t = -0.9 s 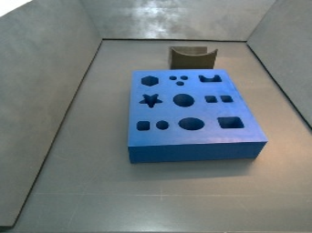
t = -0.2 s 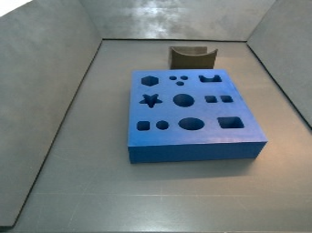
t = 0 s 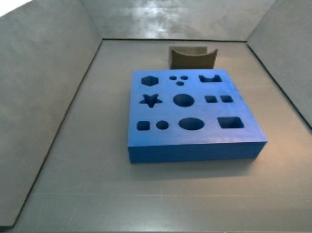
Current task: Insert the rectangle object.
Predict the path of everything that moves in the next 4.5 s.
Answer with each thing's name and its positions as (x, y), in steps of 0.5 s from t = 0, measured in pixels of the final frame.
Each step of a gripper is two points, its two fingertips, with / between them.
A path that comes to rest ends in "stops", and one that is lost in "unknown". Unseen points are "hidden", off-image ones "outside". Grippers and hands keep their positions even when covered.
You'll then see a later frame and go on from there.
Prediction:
light blue rectangular block: hidden hidden (192, 33) (211, 59) (223, 77) (232, 92) (237, 100) (238, 107) (238, 113) (235, 120)
robot gripper: outside outside (172, 29)/(214, 30) (194, 59)/(234, 59) (207, 76)/(244, 76) (217, 92)/(251, 91) (224, 101)/(256, 100) (223, 108)/(254, 106) (222, 114)/(253, 113) (221, 122)/(250, 120)

